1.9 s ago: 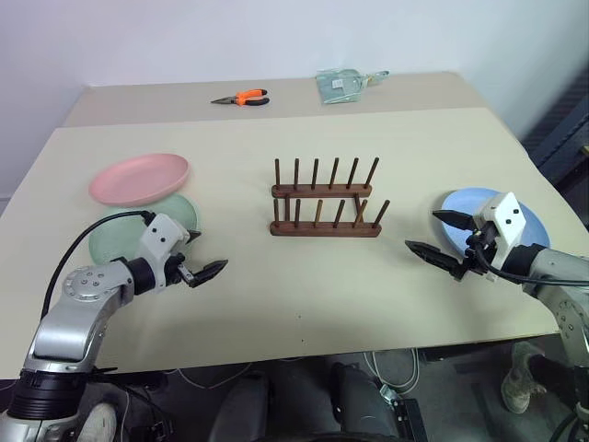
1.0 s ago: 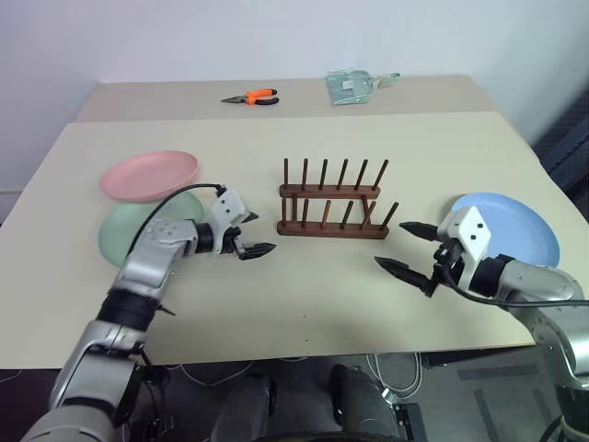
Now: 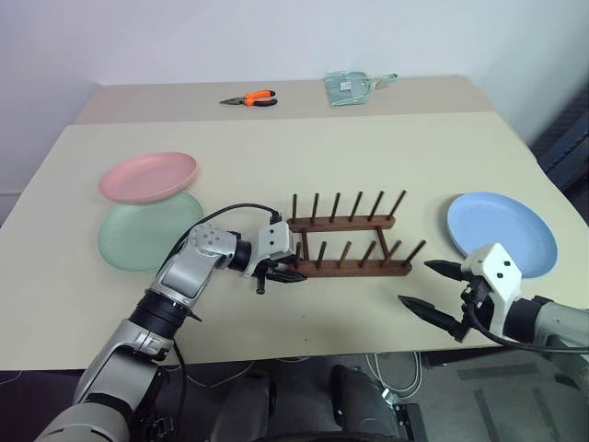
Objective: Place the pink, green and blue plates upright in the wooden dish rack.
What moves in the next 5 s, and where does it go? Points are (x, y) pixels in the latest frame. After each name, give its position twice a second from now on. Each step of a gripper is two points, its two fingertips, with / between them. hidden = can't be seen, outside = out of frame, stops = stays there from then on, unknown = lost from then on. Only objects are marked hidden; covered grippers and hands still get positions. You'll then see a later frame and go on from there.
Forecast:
wooden dish rack: (354, 239) (354, 239) (353, 215) (347, 198) stops
pink plate: (144, 178) (144, 178) (144, 178) (144, 178) (144, 178) (146, 173) (213, 130) (318, 110) (356, 97) (406, 113) (404, 157)
left gripper: (307, 277)/(299, 260) (298, 290)/(293, 278) (321, 262)/(317, 252) (297, 248)/(279, 228) (138, 195)/(111, 196) (122, 201)/(105, 201) (174, 150)/(166, 150) (265, 121)/(260, 120) (232, 79)/(199, 96) (302, 239)/(283, 210) (307, 255)/(290, 223)
right gripper: (398, 296)/(423, 262) (398, 292)/(408, 279) (385, 254)/(389, 250) (361, 246)/(378, 227) (352, 253)/(373, 222) (347, 253)/(367, 219) (338, 219)/(360, 173) (318, 191)/(322, 153) (348, 157)/(347, 149) (401, 131)/(408, 128) (404, 145)/(410, 144)

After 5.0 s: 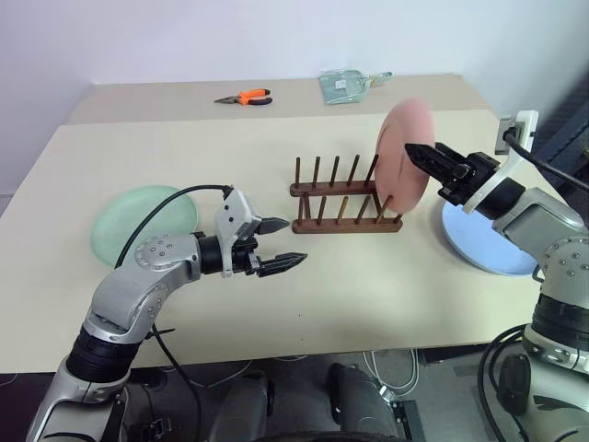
green plate: (146, 229) (146, 229) (147, 223) (212, 176) (276, 128) (339, 72) (363, 125) (357, 168) stops
blue plate: (497, 232) (497, 232) (497, 232) (497, 232) (497, 232) (497, 232) (497, 232) (497, 232) (497, 232) (507, 216) (414, 61)
left gripper: (307, 255)/(290, 223) (156, 189)/(127, 189) (125, 231)/(119, 233) (146, 190)/(130, 192) (167, 150)/(140, 150) (229, 176)/(202, 168) (291, 250)/(273, 230) (302, 255)/(285, 233) (323, 264)/(308, 240) (322, 265)/(307, 241) (309, 259)/(294, 236)
right gripper: (404, 145)/(410, 144) (415, 86)/(471, 35) (298, 191)/(322, 133) (305, 171)/(328, 132) (312, 152)/(334, 132) (329, 107)/(346, 103) (358, 121)/(366, 121) (353, 124)/(389, 101) (419, 243)/(454, 216) (460, 246)/(472, 234) (409, 48)/(419, 46)

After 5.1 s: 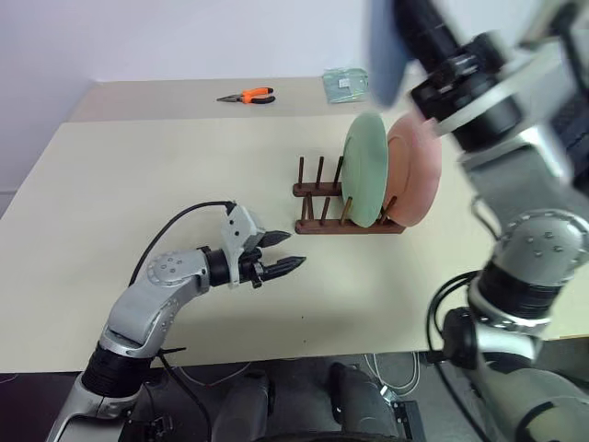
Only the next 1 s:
blue plate: (390, 23) (306, 115) (310, 168)
left gripper: (306, 258)/(292, 235) (271, 249)/(255, 229) (277, 251)/(260, 231)
right gripper: (394, 0)/(405, 0) (297, 93)/(306, 93) (304, 112)/(316, 111)

